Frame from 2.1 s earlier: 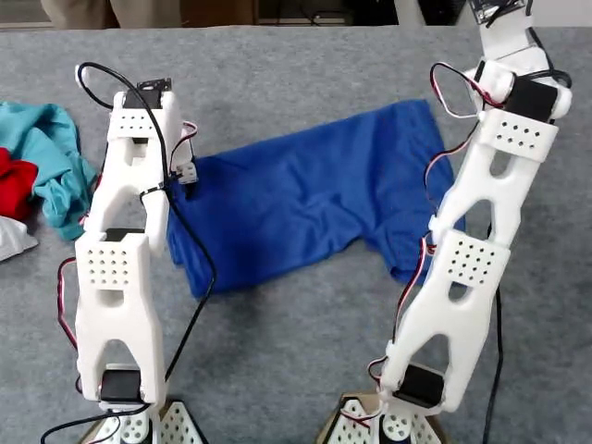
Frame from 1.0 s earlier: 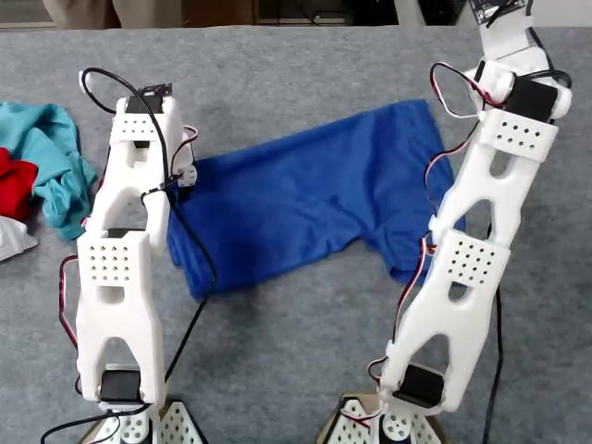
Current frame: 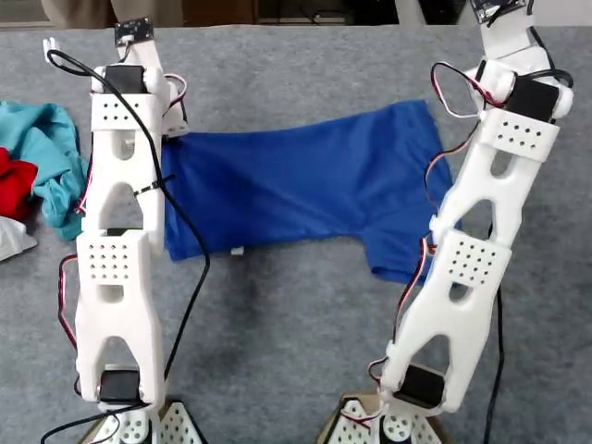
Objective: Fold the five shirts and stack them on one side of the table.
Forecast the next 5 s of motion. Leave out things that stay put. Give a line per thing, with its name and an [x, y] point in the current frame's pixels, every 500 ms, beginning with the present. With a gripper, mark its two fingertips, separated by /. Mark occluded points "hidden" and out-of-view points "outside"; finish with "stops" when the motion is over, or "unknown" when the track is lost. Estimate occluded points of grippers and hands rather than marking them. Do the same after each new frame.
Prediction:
left gripper: [168, 143]/[161, 142] [182, 151]/[163, 149] [187, 144]/[164, 146] [186, 160]/[167, 160] [184, 182]/[171, 179] [187, 198]/[177, 194] [194, 209]/[182, 205] [200, 221]/[188, 216] [197, 238]/[187, 232] [194, 250]/[184, 244] [192, 247]/[182, 242]
right gripper: [482, 94]/[491, 97] [482, 94]/[491, 97] [465, 99]/[474, 101] [440, 119]/[449, 119] [414, 143]/[424, 141] [415, 156]/[424, 153] [434, 162]/[443, 157] [452, 167]/[461, 162] [447, 198]/[455, 192] [443, 198]/[451, 192] [443, 188]/[451, 183]

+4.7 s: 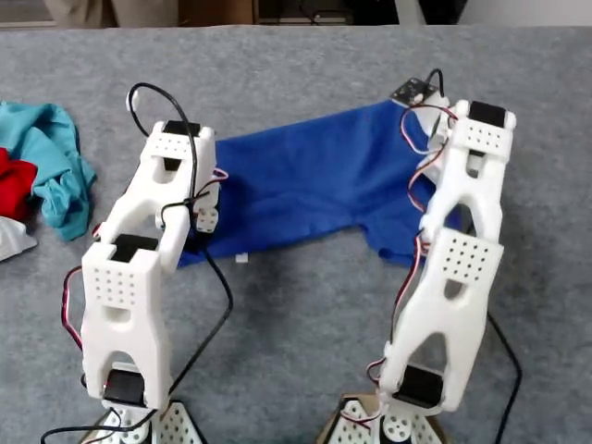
left gripper: [193, 251]/[183, 245] [191, 245]/[181, 239] [189, 231]/[179, 226] [187, 195]/[177, 191] [188, 191]/[178, 188] [191, 189]/[181, 186] [190, 206]/[180, 202] [182, 228]/[173, 224] [181, 231]/[171, 227] [178, 225]/[169, 221] [177, 227]/[168, 223]
right gripper: [444, 192]/[452, 187] [442, 185]/[451, 180] [436, 178]/[445, 172] [420, 169]/[428, 164] [433, 161]/[442, 156] [450, 154]/[458, 148] [451, 192]/[458, 181] [433, 249]/[438, 232] [420, 264]/[424, 245] [422, 246]/[425, 237] [431, 213]/[434, 205]

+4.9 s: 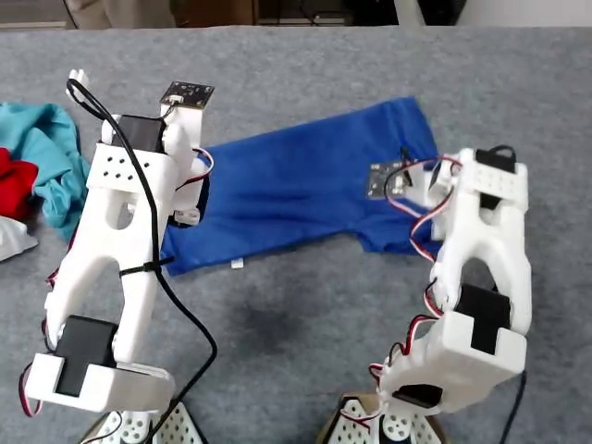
blue shirt: [309, 186] [307, 185] [305, 185] [305, 185] [305, 185] [305, 185] [305, 185] [306, 186] [304, 186] [299, 185] [292, 184]
left gripper: [178, 226]/[168, 222] [175, 231]/[166, 227] [172, 234]/[163, 230] [167, 233]/[157, 230] stops
right gripper: [434, 219]/[437, 211] [420, 189]/[422, 181] [410, 173]/[412, 160] [406, 176]/[408, 155] [406, 208]/[408, 185] [407, 246]/[410, 224] [401, 257]/[406, 236] [401, 251]/[404, 238] [407, 232]/[410, 224] [406, 204]/[408, 196] [397, 175]/[398, 166]

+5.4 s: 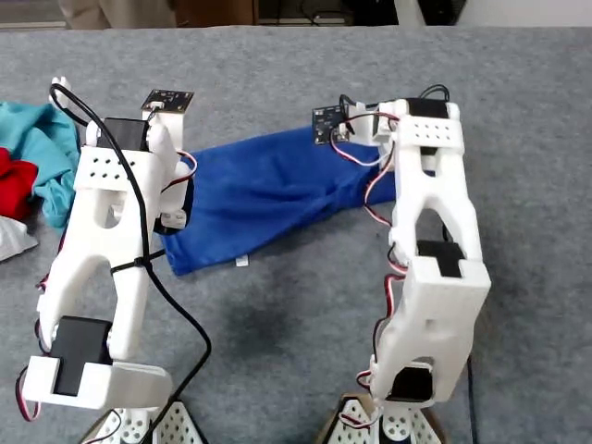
left gripper: [166, 233]/[156, 229] [166, 233]/[156, 229] [175, 238]/[166, 234] [215, 263]/[205, 258] [213, 282]/[203, 276] [207, 274]/[192, 270] [200, 266]/[181, 264] [194, 277]/[177, 274] [188, 270]/[170, 266] [176, 237]/[149, 237] [174, 225]/[146, 226]
right gripper: [389, 151]/[390, 142] [390, 153]/[392, 136] [394, 157]/[398, 136] [405, 169]/[414, 158] [402, 173]/[411, 167] [402, 174]/[410, 168] [401, 175]/[410, 168] [401, 175]/[410, 168] [411, 168]/[419, 162] [434, 154]/[443, 148] [445, 148]/[453, 142]

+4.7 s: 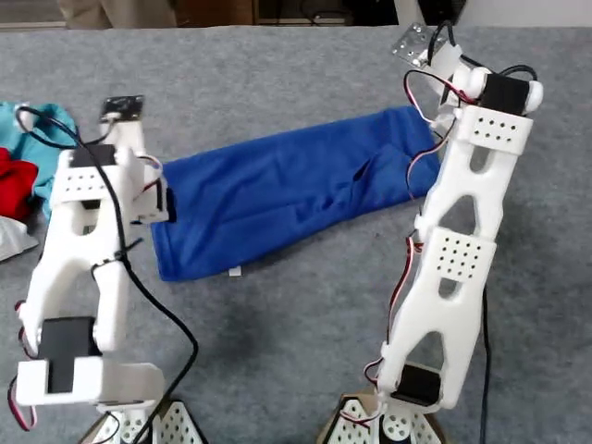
blue shirt: [285, 188] [285, 188] [286, 188] [270, 191] [258, 186] [296, 180] [320, 176] [330, 173] [334, 170] [338, 169] [342, 174]
left gripper: [170, 222]/[140, 224] [176, 228]/[150, 227] [160, 227]/[151, 226] [151, 224]/[142, 223] [151, 185]/[143, 184] [239, 156]/[231, 156] [307, 155]/[298, 154] [348, 167]/[339, 166] [377, 172]/[361, 169] [393, 171]/[368, 168] [359, 158]/[337, 159]
right gripper: [445, 148]/[453, 142] [445, 148]/[453, 142] [450, 149]/[458, 143] [453, 148]/[461, 143] [468, 148]/[476, 142] [500, 141]/[508, 135] [530, 143]/[538, 138] [544, 145]/[553, 139] [553, 148]/[561, 142] [556, 149]/[565, 143] [539, 144]/[548, 138]

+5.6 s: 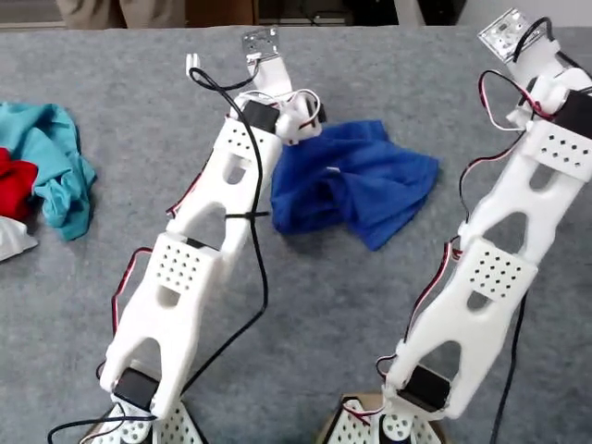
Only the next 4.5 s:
blue shirt: [348, 181] [344, 181] [341, 180] [326, 172] [308, 160] [308, 160] [302, 159] [294, 159] stops
left gripper: [319, 142]/[300, 148] [308, 148]/[292, 152] [296, 154]/[285, 157] [277, 148]/[268, 149] [259, 132]/[250, 135] [259, 131]/[249, 134] [246, 128]/[236, 132] [229, 126]/[219, 130] [228, 129]/[218, 133] [220, 143]/[206, 146]
right gripper: [519, 138]/[527, 132] [519, 138]/[527, 132] [519, 138]/[527, 132] [519, 138]/[527, 132] [519, 138]/[527, 132] [519, 138]/[527, 132] [516, 138]/[524, 133] [512, 139]/[520, 133] [480, 131]/[488, 126] [375, 130]/[383, 125]

